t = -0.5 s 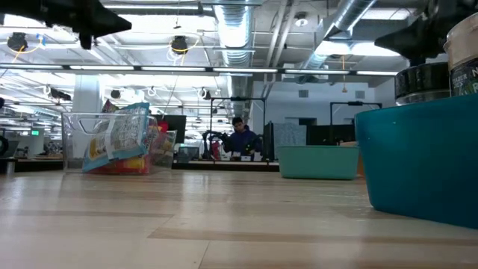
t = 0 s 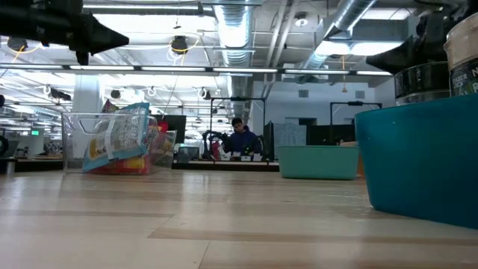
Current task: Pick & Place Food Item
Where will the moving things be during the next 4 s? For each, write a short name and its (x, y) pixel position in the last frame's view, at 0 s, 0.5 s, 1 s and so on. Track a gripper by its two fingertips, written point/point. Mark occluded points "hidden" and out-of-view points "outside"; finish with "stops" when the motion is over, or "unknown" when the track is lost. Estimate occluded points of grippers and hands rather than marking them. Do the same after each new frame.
robot's left gripper: (130, 42)/(130, 41) (135, 64)/(135, 64) (136, 77)/(136, 77) stops
robot's right gripper: (366, 60)/(366, 60) (363, 73)/(363, 73) (362, 87)/(362, 87) stops

